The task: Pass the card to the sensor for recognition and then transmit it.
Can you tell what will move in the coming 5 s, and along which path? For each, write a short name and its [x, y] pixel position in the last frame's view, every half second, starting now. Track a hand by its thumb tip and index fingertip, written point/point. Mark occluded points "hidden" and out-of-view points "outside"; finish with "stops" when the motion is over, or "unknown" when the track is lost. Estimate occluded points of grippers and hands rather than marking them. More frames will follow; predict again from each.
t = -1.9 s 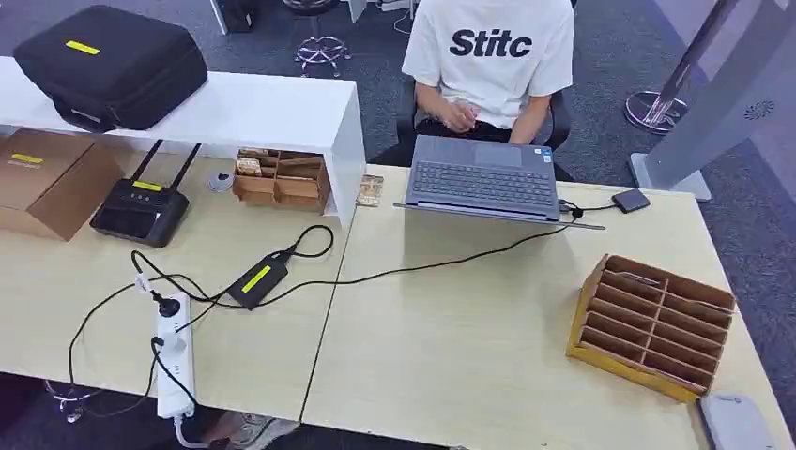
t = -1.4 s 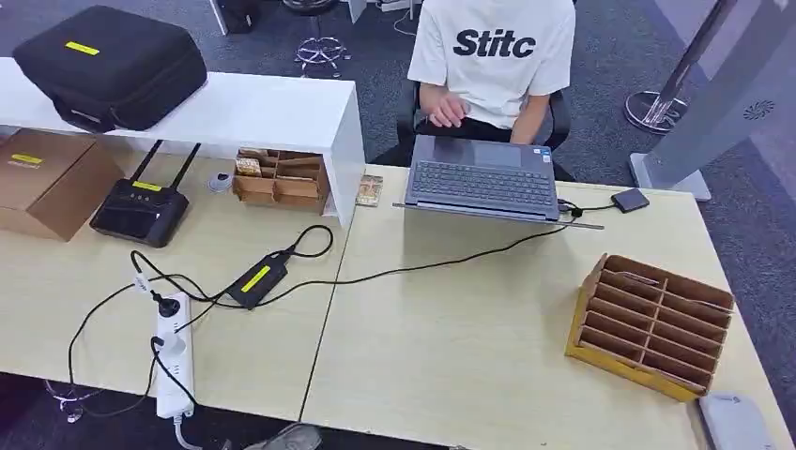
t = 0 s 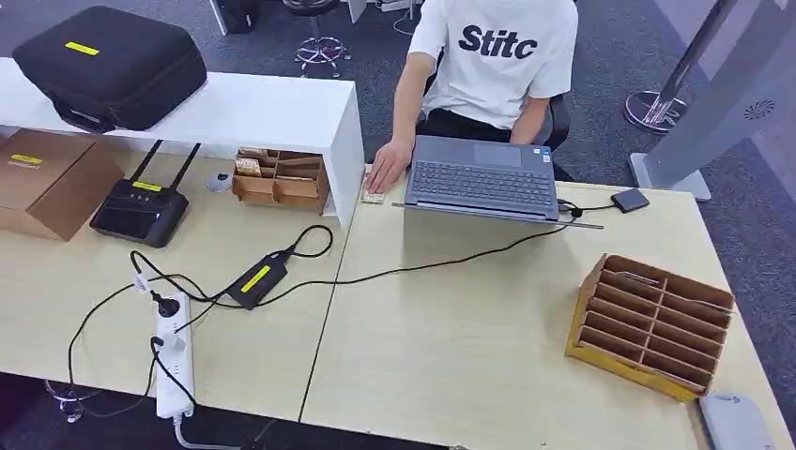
gold patterned card: [374, 189] [374, 188] [373, 188] [374, 186] [381, 178] [437, 104] [451, 91] [452, 98] [454, 105] [456, 112] hidden
human hand on the left: [398, 177]/[381, 191] [397, 176]/[380, 191] [397, 175]/[379, 191] [398, 174]/[378, 189] [391, 159]/[381, 168] [439, 86]/[431, 98] [463, 70]/[453, 85] [478, 72]/[465, 89] [476, 80]/[463, 95] [470, 90]/[458, 102] [478, 80]/[463, 97]
right robot hand: outside outside outside [678, 270]/[794, 218] [548, 174]/[587, 71] [492, 127]/[492, 20] [475, 119]/[470, 45] [461, 117]/[456, 82] [461, 122]/[453, 71] [465, 129]/[453, 48] [466, 114]/[459, 91]

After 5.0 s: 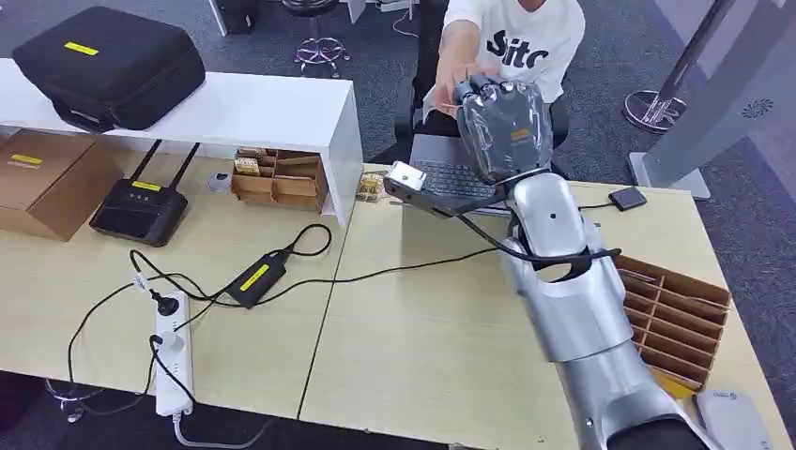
gold patterned card: hidden hidden hidden [727, 233] [744, 303] [769, 342] [789, 378] [790, 405] [777, 410] [761, 394] [744, 326]
human hand on the left: [478, 80]/[463, 97] [480, 58]/[486, 44] outside outside outside outside outside outside [471, 116]/[470, 124] [603, 188]/[619, 199] [645, 232]/[655, 250]
right robot hand: [466, 114]/[459, 91] [495, 132]/[490, 112] [630, 190]/[627, 164] [743, 251]/[740, 220] [761, 322]/[760, 297] [778, 356]/[774, 334] [791, 383]/[785, 363] outside outside [782, 407]/[787, 386] [763, 336]/[765, 316]

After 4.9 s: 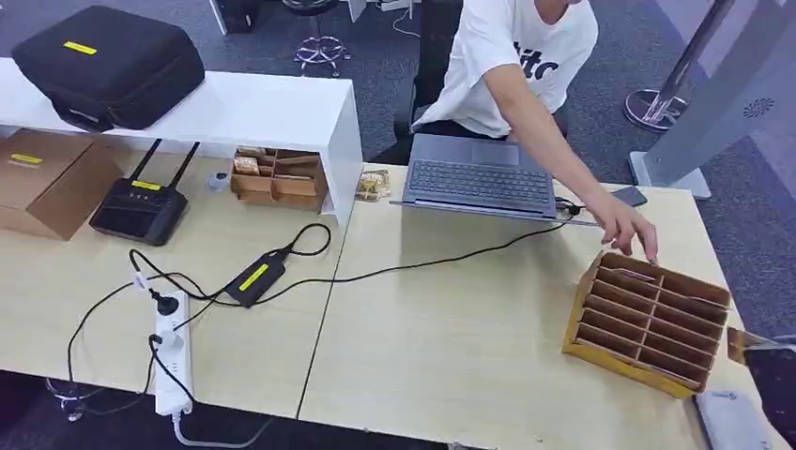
gold patterned card: [754, 348] [703, 240] [609, 123] hidden [383, 181] [374, 186] stops
human hand on the left: [637, 244]/[654, 262] [677, 185]/[658, 201] [547, 120]/[536, 140] [453, 125]/[441, 139] [394, 167]/[382, 173] [395, 181]/[378, 188] [392, 183]/[377, 195] [389, 185]/[376, 203] stops
right robot hand: [774, 357]/[777, 339] [721, 251]/[714, 224] [586, 130]/[579, 80] [549, 137]/[559, 46] [568, 178]/[600, 74] [609, 245]/[646, 150] [641, 300]/[679, 205] [626, 287]/[663, 208] [588, 283]/[612, 207] [584, 284]/[605, 208] [594, 284]/[617, 209]

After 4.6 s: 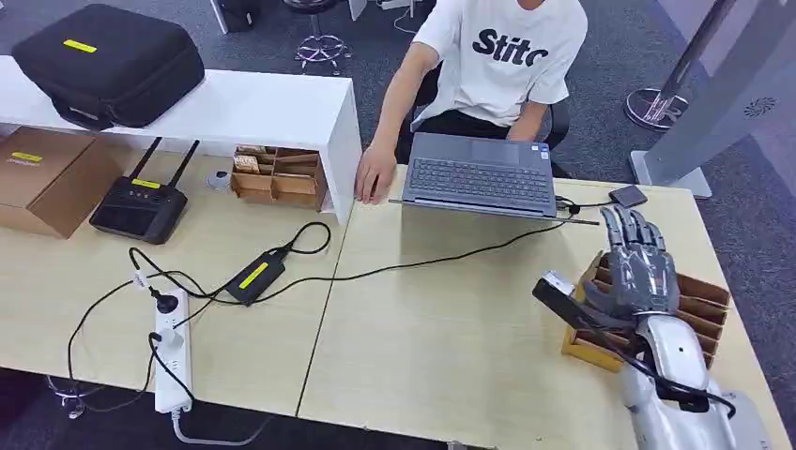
gold patterned card: hidden hidden [634, 275] [634, 274] [634, 273] [634, 273] [636, 272] [630, 224] [608, 111] [505, 106] [498, 110]
human hand on the left: [389, 185]/[376, 203] [389, 185]/[376, 202] [389, 185]/[376, 201] [389, 185]/[376, 201] [389, 185]/[376, 201] [389, 185]/[376, 201] [390, 182]/[378, 198] [433, 151]/[419, 169] [535, 86]/[516, 109] [495, 97]/[490, 114] [482, 105]/[484, 118]
right robot hand: [585, 285]/[606, 209] [596, 284]/[620, 209] [608, 282]/[635, 210] [615, 281]/[642, 208] [619, 280]/[648, 206] [623, 270]/[635, 233] [630, 266]/[634, 249] [631, 222]/[634, 203] [623, 117]/[626, 91] [516, 107]/[514, 82] [502, 114]/[498, 87]

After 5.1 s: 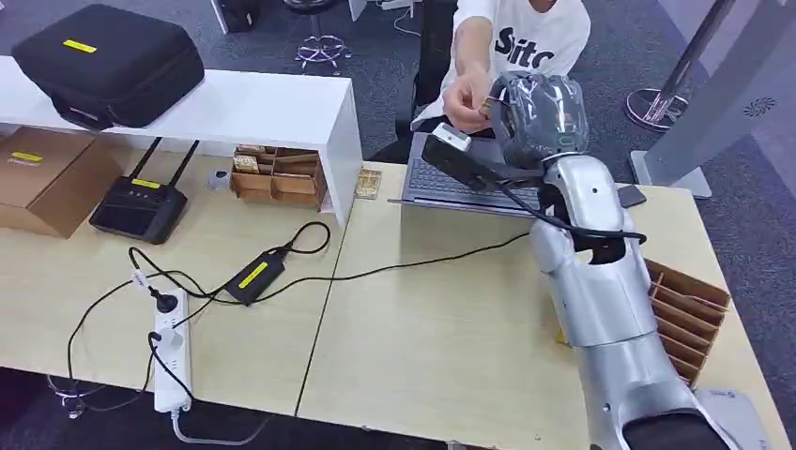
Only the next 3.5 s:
gold patterned card: [497, 109] [489, 109] [430, 142] [371, 174] [369, 178] stops
human hand on the left: [481, 107]/[484, 119] [471, 101]/[476, 114] [428, 133]/[425, 144] [384, 165]/[374, 174] [387, 171]/[376, 181] [391, 177]/[378, 189] [450, 146]/[442, 156] [497, 122]/[493, 129]
right robot hand: [500, 114]/[496, 88] [494, 118]/[490, 90] [574, 199]/[636, 149] [654, 280]/[781, 209] outside outside outside outside

